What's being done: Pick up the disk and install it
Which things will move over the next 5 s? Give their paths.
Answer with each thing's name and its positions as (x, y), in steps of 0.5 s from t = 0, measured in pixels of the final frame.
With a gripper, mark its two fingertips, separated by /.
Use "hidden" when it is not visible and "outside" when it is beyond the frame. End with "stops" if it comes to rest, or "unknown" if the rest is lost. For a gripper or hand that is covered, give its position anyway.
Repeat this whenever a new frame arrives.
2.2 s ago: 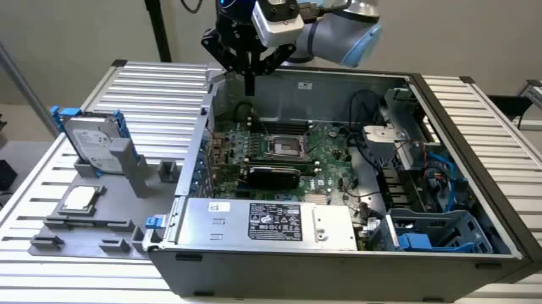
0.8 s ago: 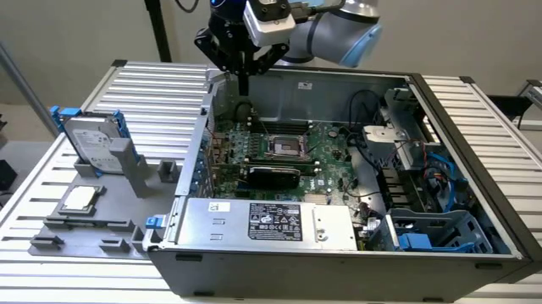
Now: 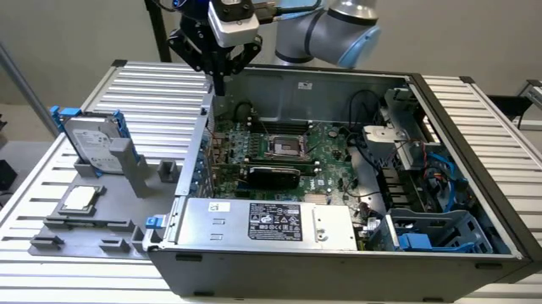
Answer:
gripper: (223, 93)/(222, 93) (208, 92)/(208, 92) (194, 92)/(194, 92) (180, 91)/(179, 91) (166, 90)/(165, 90) (151, 89)/(151, 89) (137, 88)/(137, 88) (124, 87)/(123, 87) (109, 87)/(109, 87) (95, 86)/(95, 86) (81, 86)/(80, 86)

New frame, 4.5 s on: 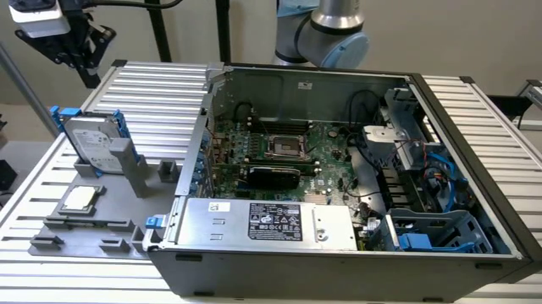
gripper: (95, 86)/(95, 86) (81, 86)/(80, 86) (66, 85)/(65, 85) (58, 87)/(57, 87) stops

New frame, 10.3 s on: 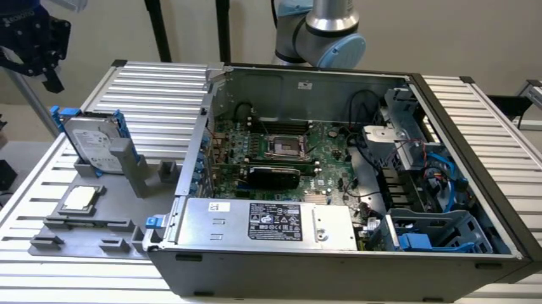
gripper: (58, 91)/(58, 91) (58, 92)/(58, 92) (59, 92)/(58, 93) (60, 93)/(59, 94) (60, 94)/(60, 95) (61, 94)/(60, 96) (66, 91)/(57, 102) (70, 91)/(56, 108) (73, 93)/(57, 113) (76, 96)/(60, 116) (78, 100)/(63, 120)

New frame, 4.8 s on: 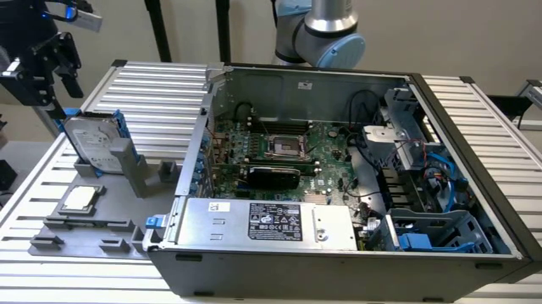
gripper: (78, 99)/(62, 119) (80, 103)/(65, 123) (82, 107)/(67, 127) (82, 111)/(67, 131) (83, 116)/(68, 137) (83, 121)/(69, 142) (85, 121)/(71, 142) (88, 122)/(74, 143) (87, 122)/(73, 144) (88, 123)/(75, 142) (87, 126)/(78, 140)

